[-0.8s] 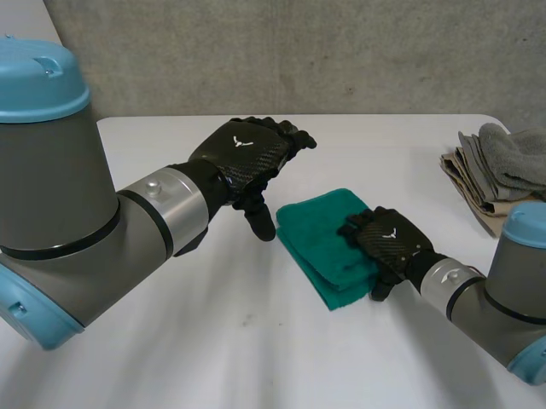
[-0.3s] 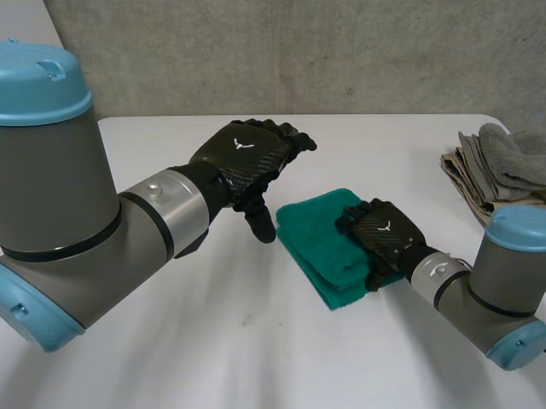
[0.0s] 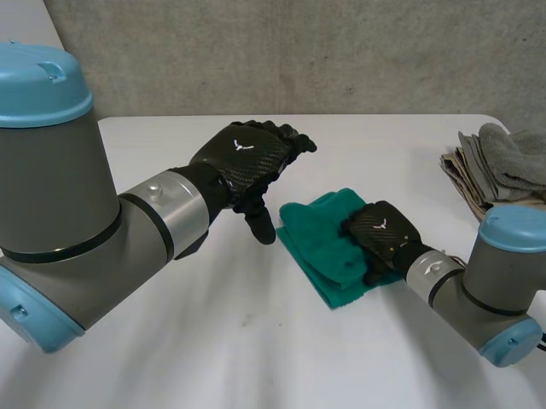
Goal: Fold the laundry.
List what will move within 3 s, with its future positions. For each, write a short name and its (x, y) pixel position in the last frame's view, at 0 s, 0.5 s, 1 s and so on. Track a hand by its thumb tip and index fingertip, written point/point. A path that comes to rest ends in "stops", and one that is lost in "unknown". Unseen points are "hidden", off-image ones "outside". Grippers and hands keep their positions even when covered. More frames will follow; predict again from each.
teal towel: (339, 246) (337, 245) (336, 243) (343, 229) (390, 191) (449, 169) (508, 147)
left black-gloved robot hand: (268, 240)/(314, 148) (268, 240)/(315, 148) (268, 240)/(315, 147) (270, 237)/(315, 144) (270, 236)/(315, 142) (271, 232)/(315, 137) (271, 229)/(316, 132)
right black-gloved robot hand: (369, 282)/(343, 232) (366, 284)/(335, 230) (364, 283)/(332, 228) (371, 249)/(347, 213) (404, 199)/(381, 164) outside outside

